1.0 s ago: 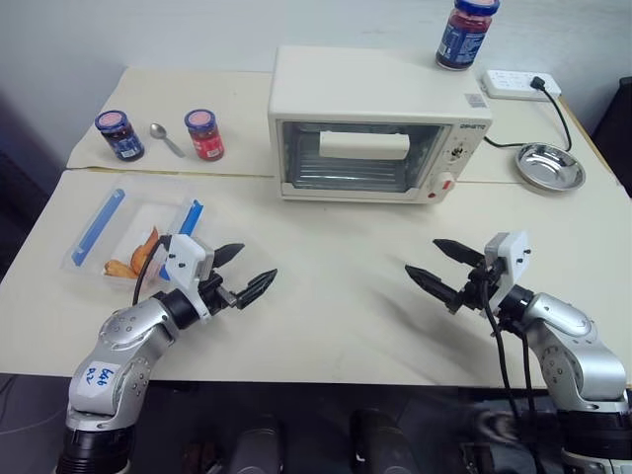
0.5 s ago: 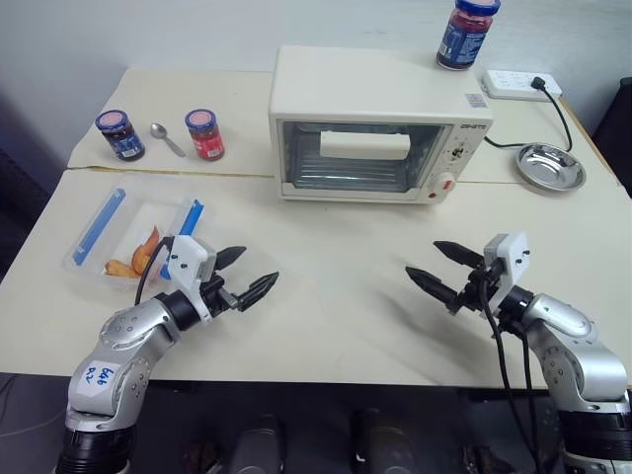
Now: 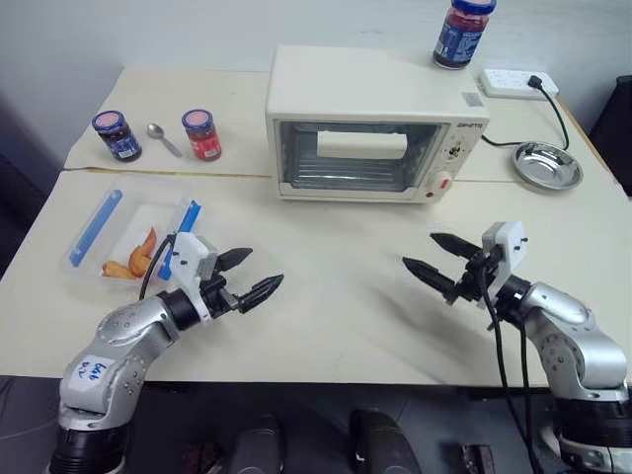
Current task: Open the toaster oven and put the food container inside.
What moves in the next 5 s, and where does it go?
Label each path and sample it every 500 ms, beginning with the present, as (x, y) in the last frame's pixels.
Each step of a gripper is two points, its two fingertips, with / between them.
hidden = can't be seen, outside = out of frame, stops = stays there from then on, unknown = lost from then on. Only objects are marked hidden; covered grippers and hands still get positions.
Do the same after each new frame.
clear food container with blue clips: (139, 231) (139, 231) (139, 231) (139, 231) (139, 231) (139, 231) (139, 231) (139, 231) (139, 231) (143, 229) (199, 221)
glass toaster oven door with white handle: (360, 157) (358, 162) (353, 175) (352, 190) (356, 198) (356, 220) (355, 235) stops
left gripper: (253, 250)/(284, 275) (251, 190)/(276, 227) (240, 151)/(258, 177) (274, 140)/(279, 150) (292, 165)/(293, 169) (302, 212)/(304, 216) (271, 234)/(269, 251) (178, 206)/(167, 260) (110, 233)/(119, 256) (118, 257)/(132, 263) (167, 247)/(179, 251)
right gripper: (430, 234)/(402, 258) (414, 182)/(386, 206) (391, 191)/(362, 216) (385, 206)/(356, 230) (408, 211)/(381, 239) (456, 226)/(428, 257) (455, 215)/(433, 251) (414, 200)/(405, 242) (398, 198)/(392, 242) (405, 203)/(395, 248) (422, 216)/(407, 258)

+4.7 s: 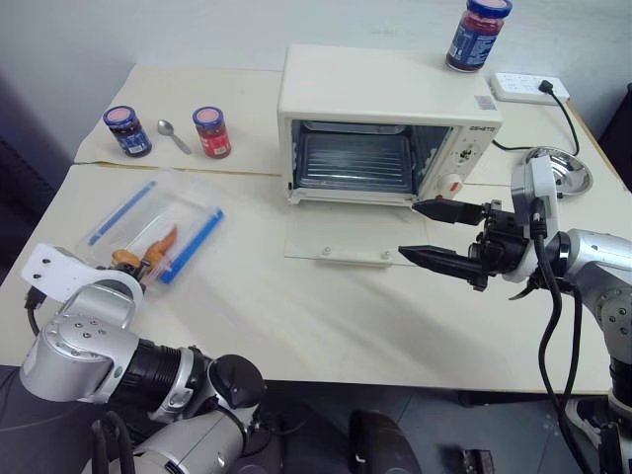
clear food container with blue clips: (151, 229) (232, 215) (312, 202) (369, 197) (365, 201) (362, 205) (358, 193) (354, 157) stops
glass toaster oven door with white handle: (355, 235) (355, 235) (355, 235) (355, 235) (355, 235) (355, 235) (355, 235) (355, 235) (355, 235) (355, 235) (359, 193)
left gripper: (127, 264)/(142, 266) (194, 237)/(203, 241) (260, 210)/(264, 217) (309, 199)/(309, 207) (306, 214)/(306, 221) (303, 229)/(303, 234) (304, 220)/(304, 224) (310, 176)/(311, 180) (278, 180)/(281, 202) (245, 199)/(252, 243) (238, 186)/(250, 233)
right gripper: (411, 205)/(398, 249) (429, 224)/(414, 264) (448, 242)/(429, 279) (458, 254)/(437, 287) (431, 258)/(418, 280) (403, 262)/(398, 273) (380, 243)/(379, 247) (363, 191)/(361, 194) (390, 229)/(388, 232) (420, 287)/(418, 290) (433, 221)/(426, 227)

